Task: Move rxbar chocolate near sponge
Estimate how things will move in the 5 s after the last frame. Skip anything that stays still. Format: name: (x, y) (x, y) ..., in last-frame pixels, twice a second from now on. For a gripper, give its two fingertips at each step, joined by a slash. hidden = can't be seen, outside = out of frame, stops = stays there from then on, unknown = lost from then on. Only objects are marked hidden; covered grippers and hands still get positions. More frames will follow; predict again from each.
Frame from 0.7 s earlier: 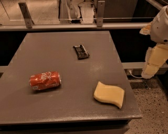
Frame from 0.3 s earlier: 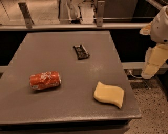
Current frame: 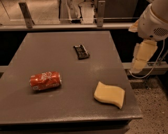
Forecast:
black rxbar chocolate bar: (81, 52) (81, 52) (81, 52) (81, 52) (81, 52) (81, 52) (81, 52) (82, 52) (83, 53) (85, 53) (85, 52)
robot gripper with yellow fingers: (134, 72)/(129, 30) (104, 61)/(100, 25) (84, 59)/(84, 27) (71, 60)/(76, 34) (68, 61)/(75, 38) (69, 59)/(76, 41) (72, 56)/(78, 44) (76, 53)/(79, 47) (78, 51)/(80, 49) (82, 49)/(83, 47) (89, 46)/(90, 44)

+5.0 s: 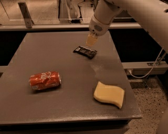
black rxbar chocolate bar: (85, 52) (85, 52) (85, 52) (85, 52) (85, 52) (85, 52) (85, 52) (85, 52) (85, 49) (91, 50) (100, 55)
robot gripper with yellow fingers: (89, 46)/(90, 44) (89, 47)/(90, 44) (86, 50)/(89, 41) (84, 54)/(88, 38) (83, 59)/(88, 36) (82, 61)/(88, 40) (82, 59)/(87, 45) (84, 55)/(87, 48) (85, 52)/(86, 45) (92, 53)/(90, 45) (102, 59)/(99, 49)

